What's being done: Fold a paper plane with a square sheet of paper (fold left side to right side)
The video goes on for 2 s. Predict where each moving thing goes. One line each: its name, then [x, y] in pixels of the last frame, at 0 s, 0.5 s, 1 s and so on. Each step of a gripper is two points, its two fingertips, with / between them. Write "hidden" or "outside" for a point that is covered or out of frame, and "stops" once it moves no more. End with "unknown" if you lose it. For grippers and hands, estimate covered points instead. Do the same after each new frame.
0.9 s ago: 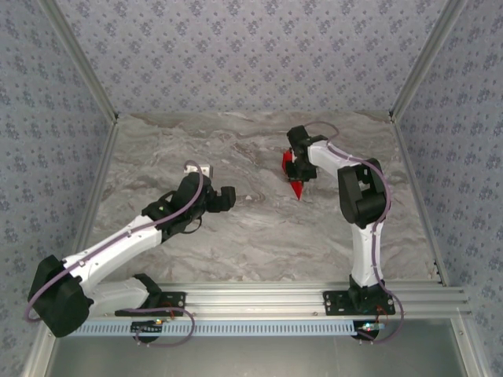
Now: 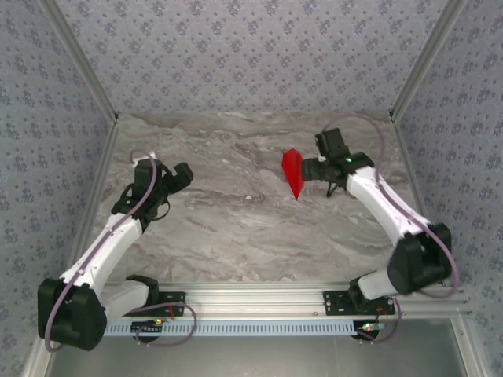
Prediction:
robot's left gripper: [161, 182]/[185, 170] [139, 191]/[168, 183] [145, 192]/[173, 190] [147, 184]/[174, 184] [144, 180]/[170, 179]
robot's right gripper: [308, 171]/[333, 170] [346, 192]/[374, 200] [342, 183]/[369, 188] [335, 181]/[361, 182] [334, 181]/[361, 182]

